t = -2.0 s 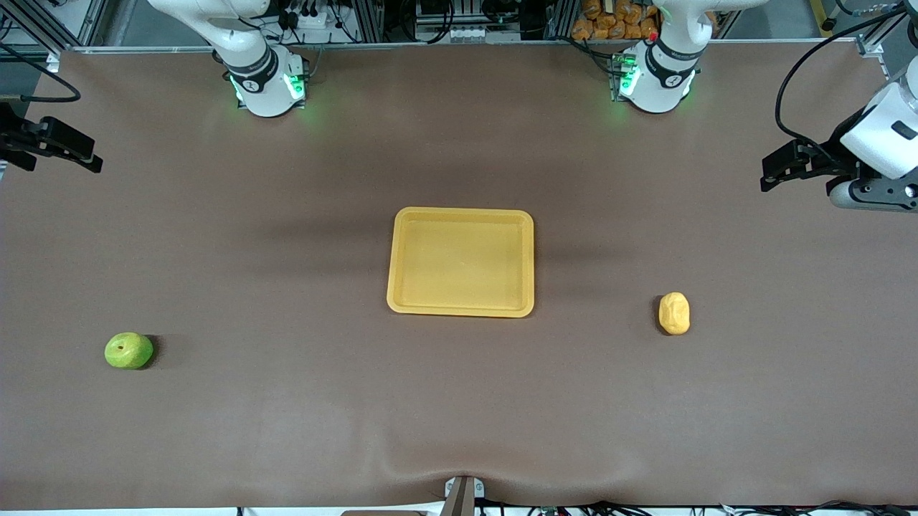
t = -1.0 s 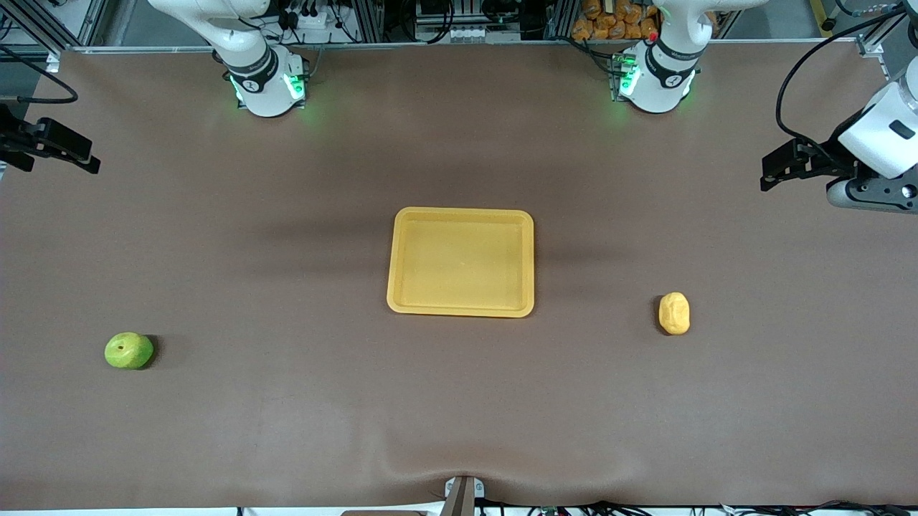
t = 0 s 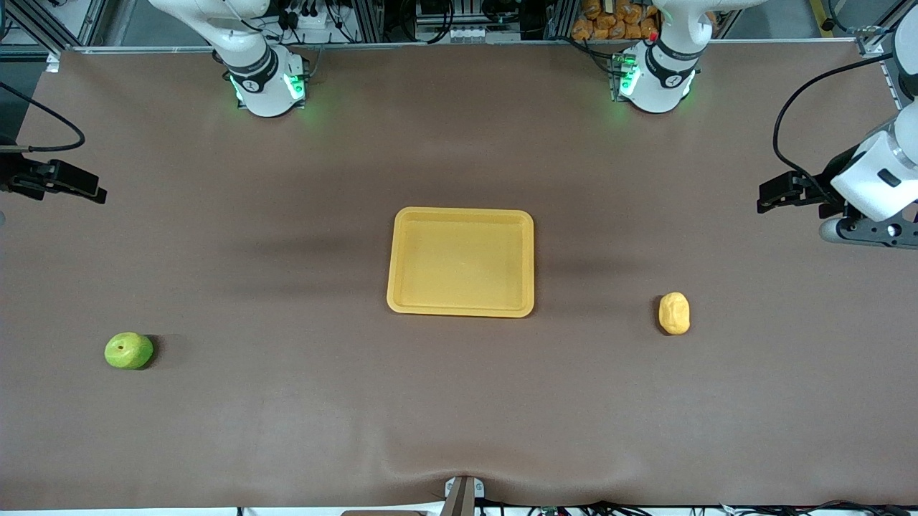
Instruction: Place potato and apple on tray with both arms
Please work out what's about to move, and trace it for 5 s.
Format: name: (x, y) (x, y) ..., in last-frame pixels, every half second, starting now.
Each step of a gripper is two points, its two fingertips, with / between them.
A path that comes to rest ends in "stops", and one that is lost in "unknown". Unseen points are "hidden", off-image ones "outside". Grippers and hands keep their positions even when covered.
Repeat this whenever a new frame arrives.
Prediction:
robot's left gripper: (764, 214)/(821, 219) (756, 214)/(813, 219) (735, 231)/(787, 236) (731, 235)/(783, 240) (722, 246)/(771, 251) (711, 258)/(758, 263) (694, 286)/(739, 290) (678, 289)/(719, 293) (667, 294)/(707, 297) (661, 302)/(699, 305) (657, 308)/(694, 310)
robot's right gripper: (46, 194)/(103, 197) (51, 215)/(104, 220) (60, 242)/(111, 247) (60, 263)/(107, 271) (67, 291)/(113, 296) (58, 310)/(103, 312) (70, 328)/(113, 330) (78, 337)/(120, 339) (84, 343)/(125, 345) (95, 347)/(134, 348) (104, 350)/(142, 351)

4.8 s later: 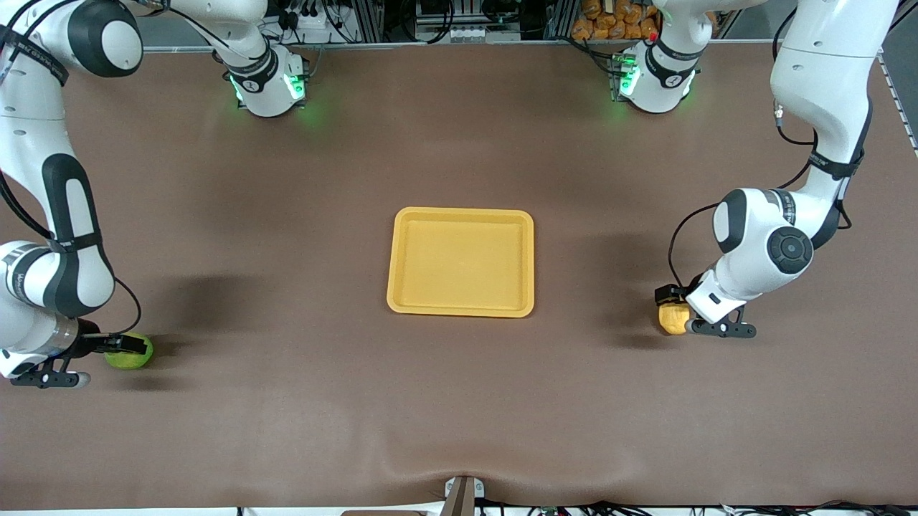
green apple: (129, 351) (129, 351) (129, 351) (124, 348) (113, 341) (109, 329) (126, 312) (160, 297) (204, 286) (248, 274) (284, 261)
yellow potato: (674, 312) (675, 314) (675, 315) (678, 320) (686, 326) (693, 318) (678, 292) (638, 264) hidden hidden hidden
robot's left gripper: (660, 305)/(697, 308) (656, 309)/(693, 310) (661, 311)/(686, 312) (666, 318)/(687, 318) (671, 323)/(693, 323) (684, 318)/(707, 318) (672, 285)/(696, 284) (613, 256)/(638, 253) (569, 260)/(592, 255) (505, 265)/(528, 260) (485, 257)/(507, 253)
robot's right gripper: (102, 348)/(140, 350) (110, 350)/(144, 353) (111, 351)/(142, 354) (112, 349)/(143, 350) (97, 343)/(129, 344) (89, 332)/(124, 331) (106, 310)/(142, 311) (142, 297)/(180, 301) (187, 288)/(225, 295) (238, 270)/(275, 280) (266, 253)/(303, 264)

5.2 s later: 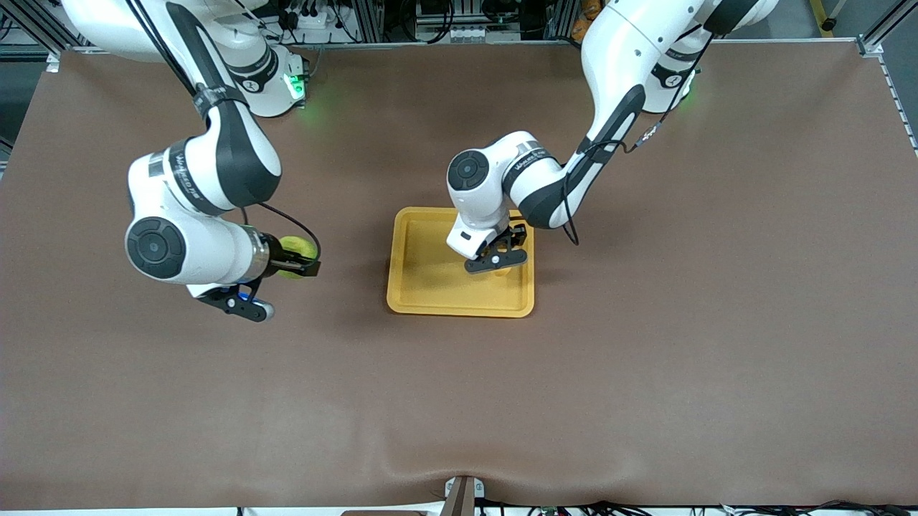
green apple: (296, 257) (331, 258) (354, 257) (377, 259) (393, 259) (407, 259) (414, 258) stops
robot's left gripper: (487, 255)/(508, 250) (498, 255)/(518, 250) (501, 256)/(521, 251) (500, 259)/(527, 252) (505, 259)/(543, 249) (547, 280)/(589, 269) (604, 296)/(650, 287) (628, 288)/(678, 277) (693, 262)/(746, 257) (731, 228)/(786, 227) (752, 204)/(809, 204)
robot's right gripper: (276, 251)/(312, 263) (320, 251)/(352, 265) (336, 250)/(366, 265) (363, 251)/(392, 268) (384, 252)/(411, 269) (394, 251)/(419, 269) (397, 247)/(426, 269) (393, 256)/(422, 278) (366, 274)/(395, 301) (318, 290)/(346, 321) (250, 302)/(280, 335)

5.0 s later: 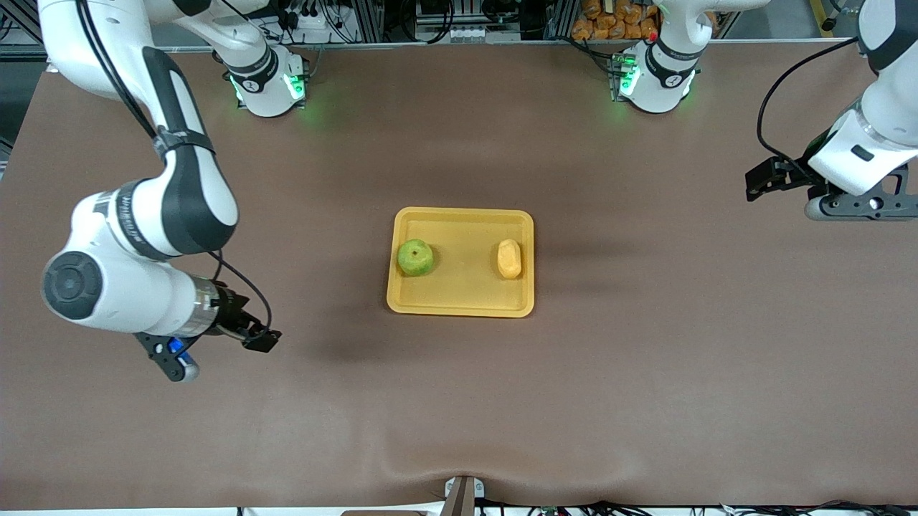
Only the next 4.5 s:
robot's left gripper: (753, 203)/(810, 202) (771, 184)/(831, 188) (777, 179)/(838, 183) (781, 181)/(843, 184) stops
robot's right gripper: (247, 303)/(277, 335) (185, 304)/(220, 330) (114, 272)/(158, 288) (81, 227)/(133, 237) (46, 197)/(102, 200) (50, 186)/(106, 189) (63, 175)/(118, 178) (34, 170)/(93, 170) (25, 169)/(84, 169) (44, 172)/(104, 168)

